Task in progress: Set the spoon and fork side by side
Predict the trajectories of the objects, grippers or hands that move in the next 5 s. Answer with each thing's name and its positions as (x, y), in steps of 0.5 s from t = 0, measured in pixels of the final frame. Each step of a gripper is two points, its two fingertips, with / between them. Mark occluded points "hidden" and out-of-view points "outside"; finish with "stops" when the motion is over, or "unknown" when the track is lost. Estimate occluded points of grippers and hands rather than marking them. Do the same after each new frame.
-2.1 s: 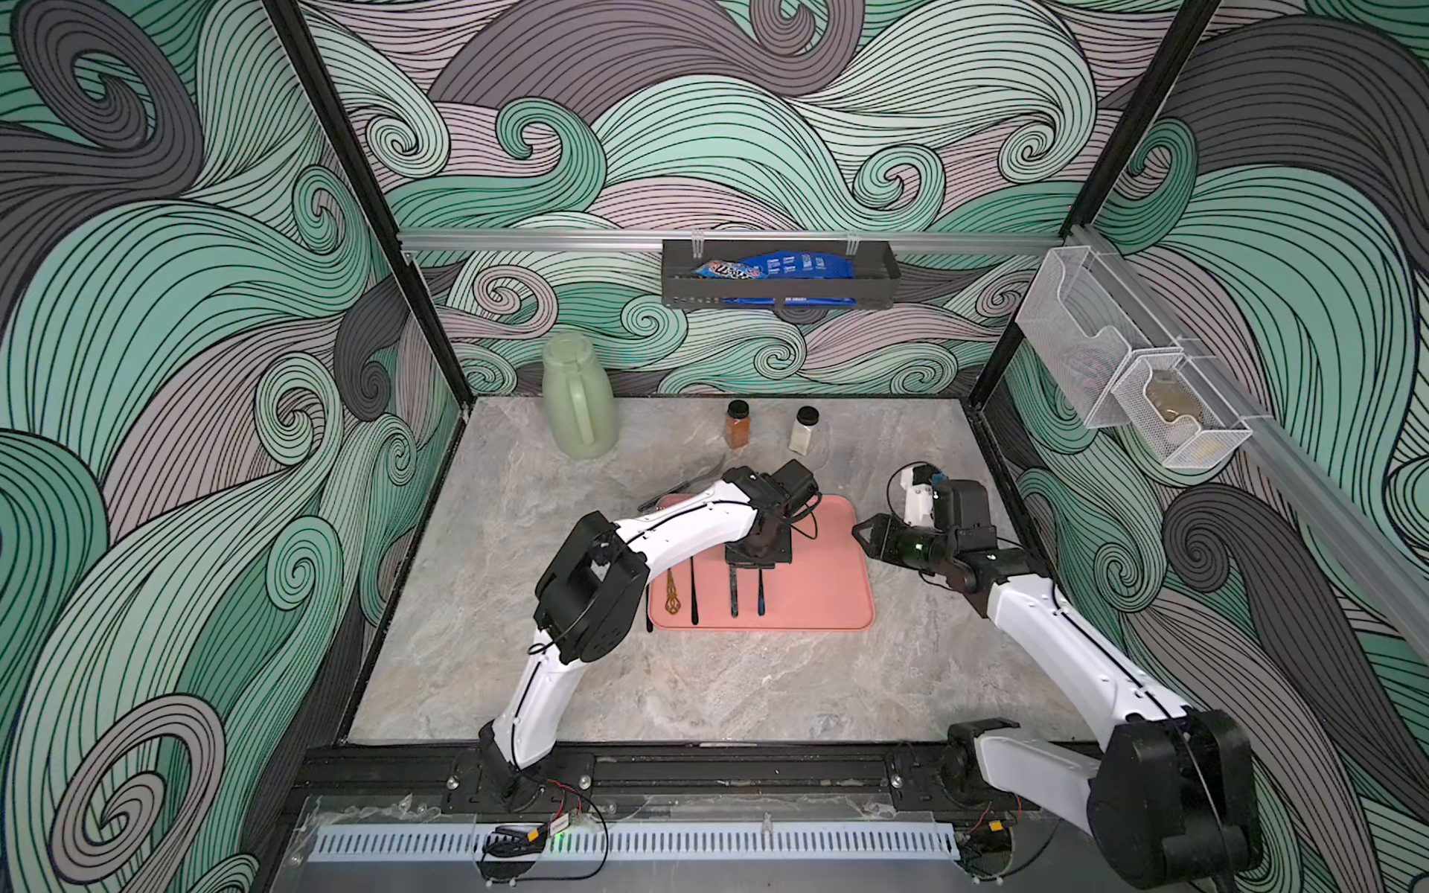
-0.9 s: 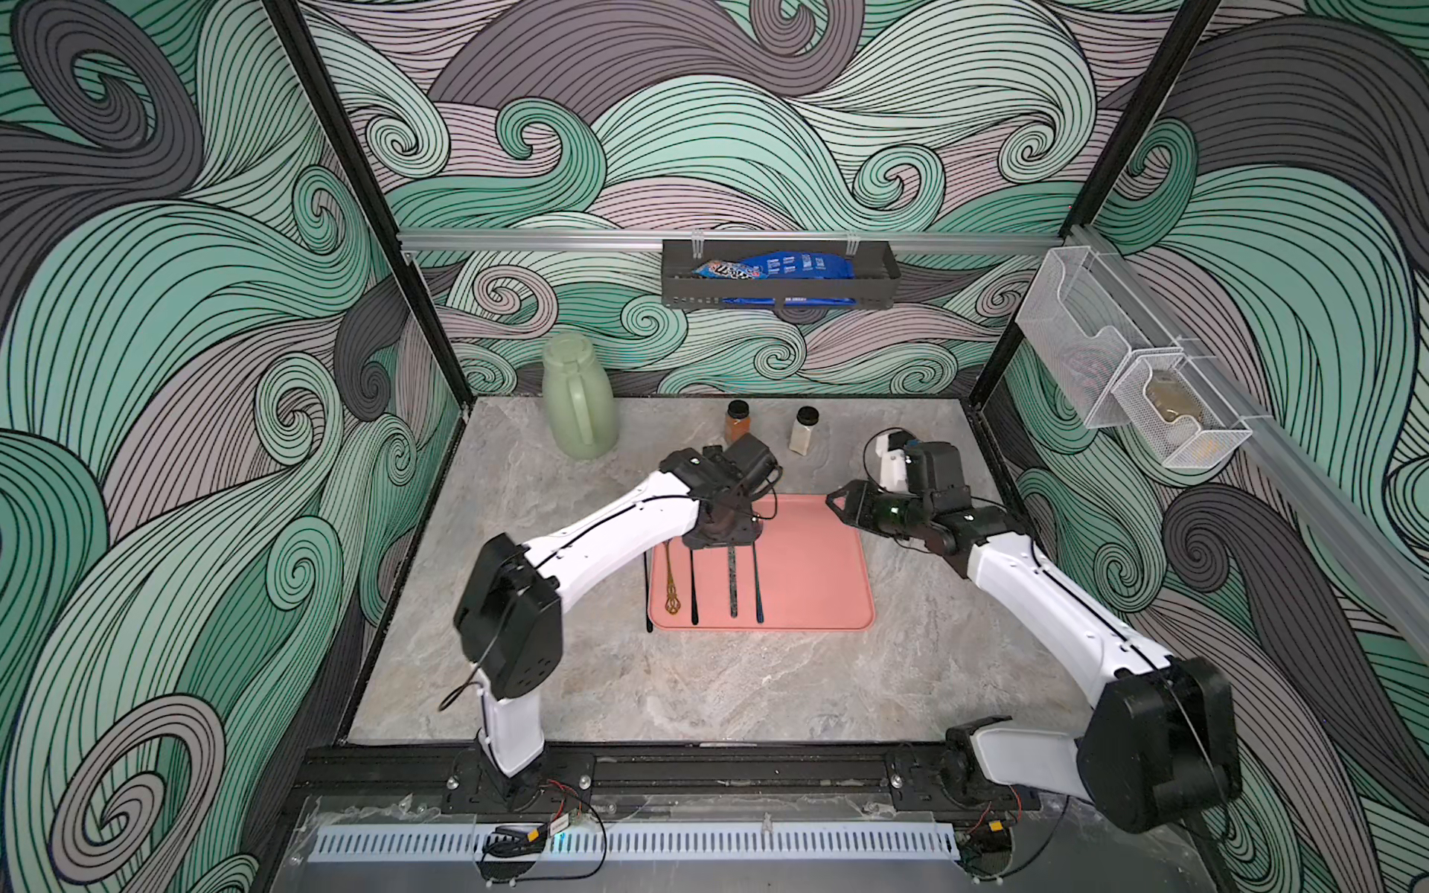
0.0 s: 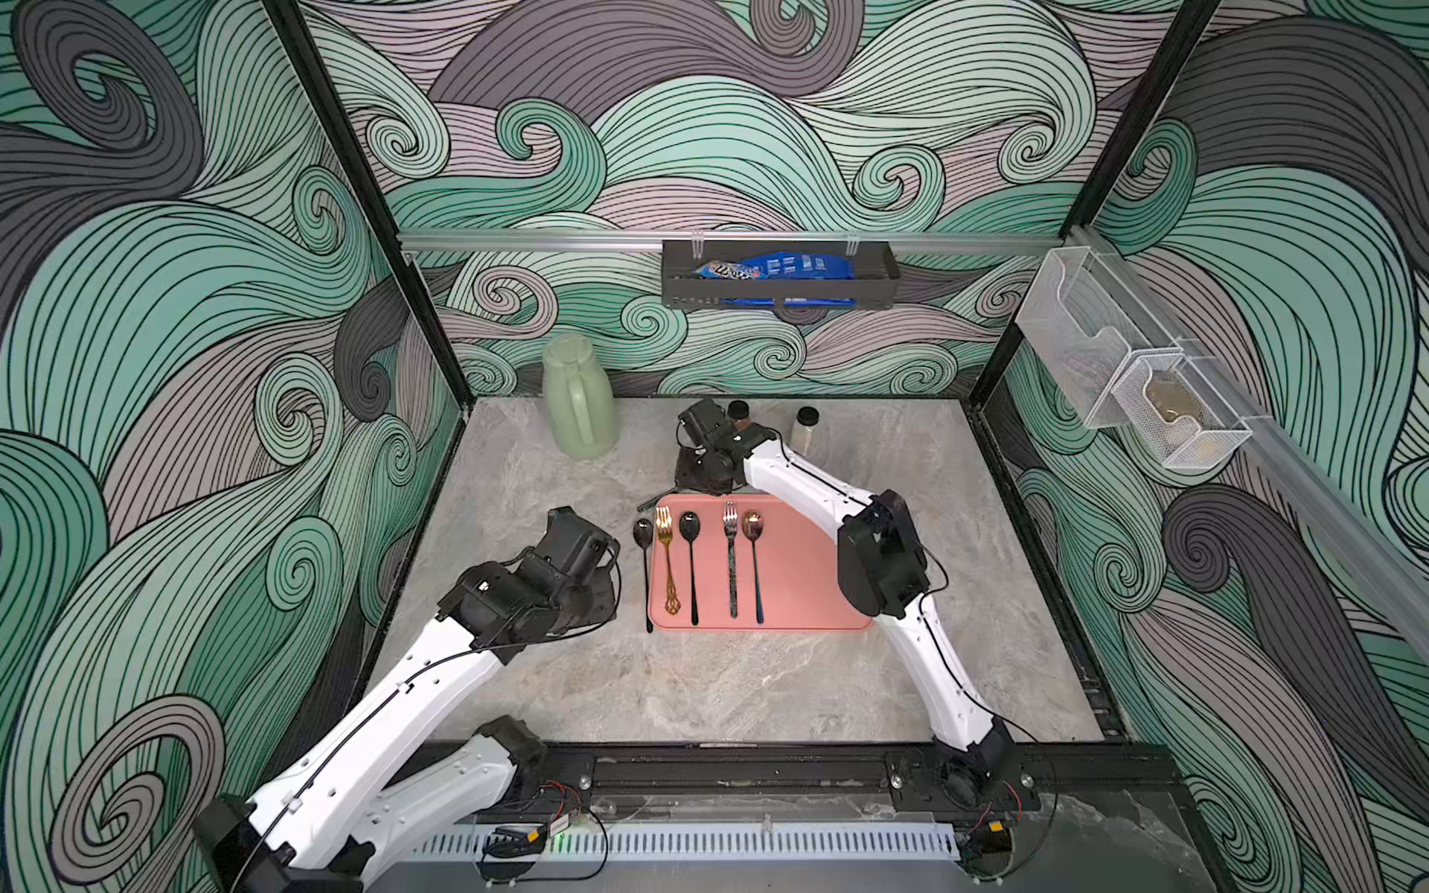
green-handled fork: (681, 484) (681, 484) (681, 484) (681, 484) (679, 484) (674, 484) (668, 487) (662, 489) (656, 491) (681, 467) (705, 443)
right gripper: (681, 476)/(692, 487) (674, 473)/(685, 487) (681, 476)/(690, 487) (683, 478)/(690, 484) (679, 473)/(685, 480) (676, 476)/(683, 482) (668, 482)/(676, 487) (660, 489)/(668, 493) (652, 496)/(661, 498) (678, 473)/(686, 478) (704, 451)/(711, 459)

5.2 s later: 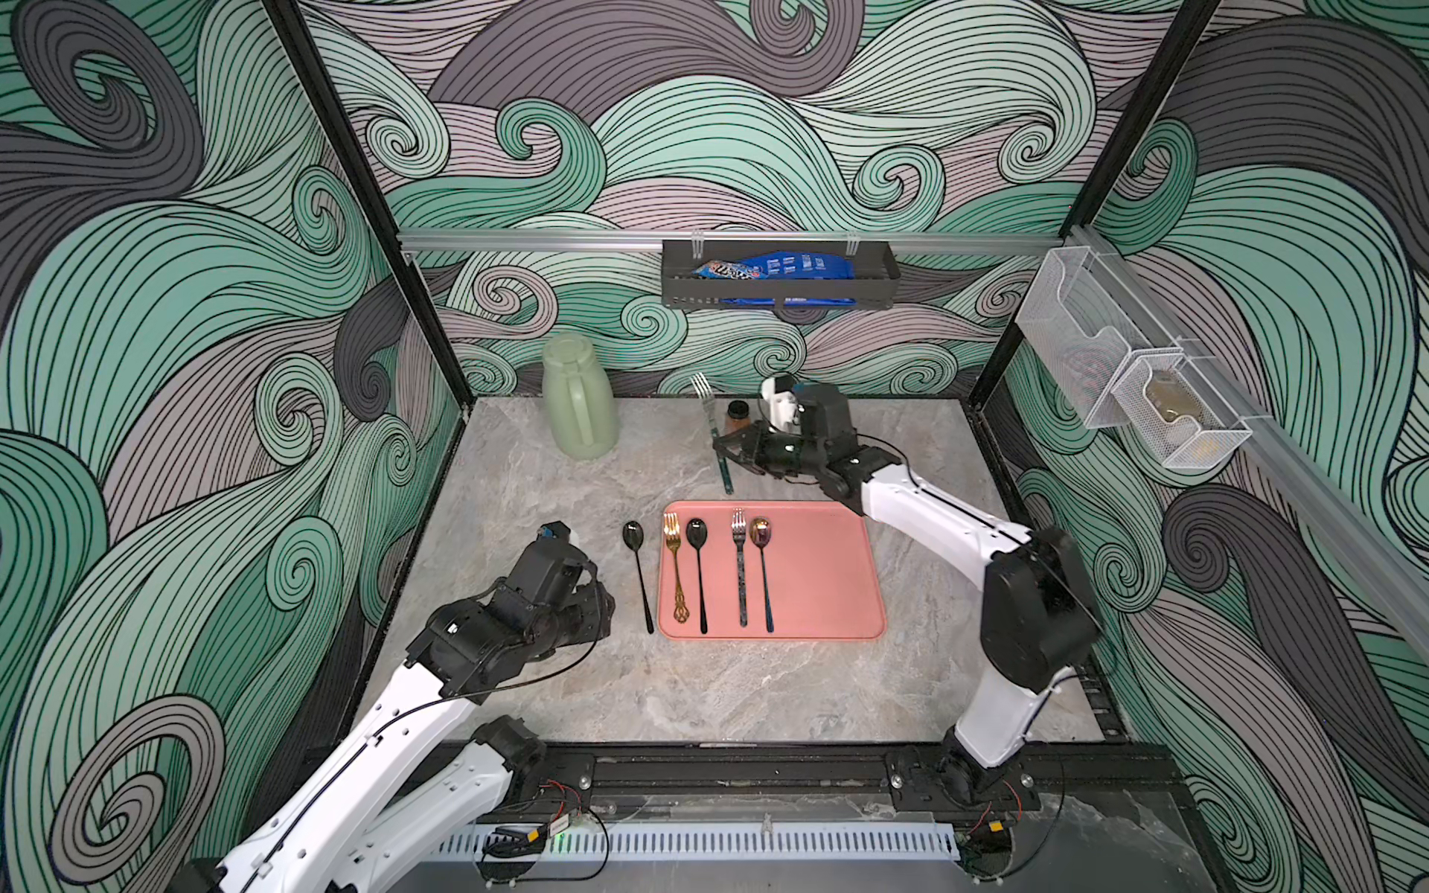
green-handled fork: (714, 433) (793, 526) (812, 569) stops
dark spoon: (641, 572) (641, 572) (641, 572) (641, 572) (641, 572) (641, 572) (641, 572) (641, 572) (633, 565) (693, 532) (779, 537)
left gripper: (572, 618)/(594, 623) (576, 609)/(598, 613) (576, 606)/(598, 610) (578, 605)/(600, 609) (580, 605)/(602, 609) (589, 595)/(612, 599) (608, 585)/(631, 587) (630, 577)/(648, 577) (628, 564)/(637, 564) (689, 530)/(698, 530) (775, 536)/(784, 536)
right gripper: (714, 442)/(721, 451) (794, 533)/(800, 542) (813, 575)/(818, 584) (816, 571)/(821, 583) (817, 558)/(823, 575) (807, 568)/(818, 583) (810, 564)/(822, 579) (829, 549)/(838, 567) (857, 545)/(866, 561) (888, 514)/(897, 532) (912, 492)/(920, 513)

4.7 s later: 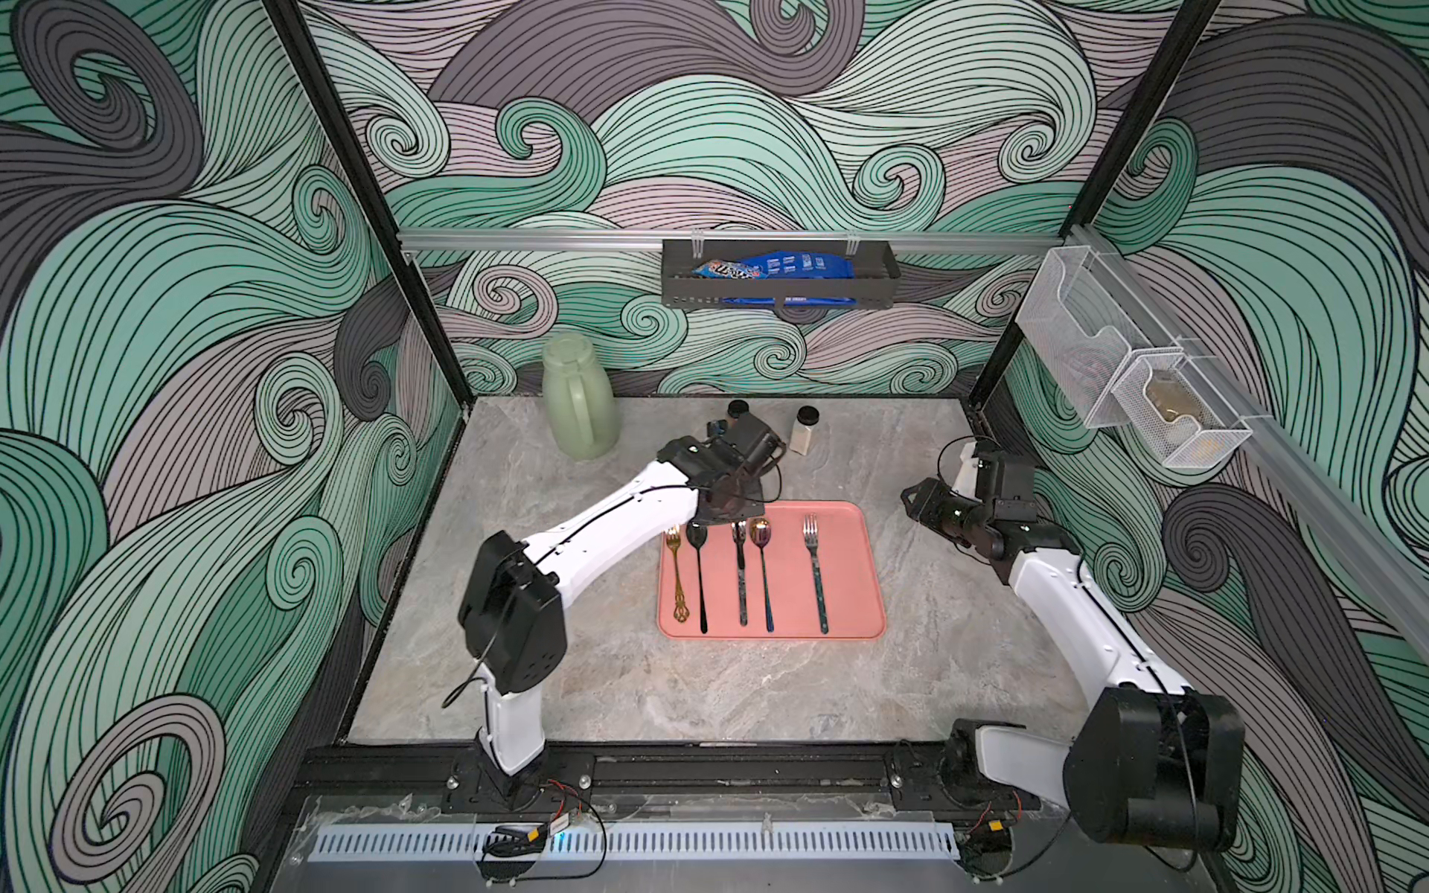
dark spoon: (737, 513) (807, 552) (838, 570) stops
left gripper: (732, 511)/(741, 511) (803, 553)/(811, 553) (833, 575)/(844, 575) (831, 565)/(852, 565) (699, 487)/(746, 494) (551, 514)/(615, 519) (519, 527)/(589, 528) (510, 520)/(581, 518) stops
right gripper: (902, 493)/(911, 513) (918, 492)/(925, 513) (928, 488)/(934, 512) (930, 487)/(934, 511) (922, 493)/(927, 523) (887, 510)/(889, 554) (879, 509)/(881, 556) (870, 505)/(873, 552) (867, 503)/(871, 550) (868, 524)/(873, 572) (869, 508)/(871, 557)

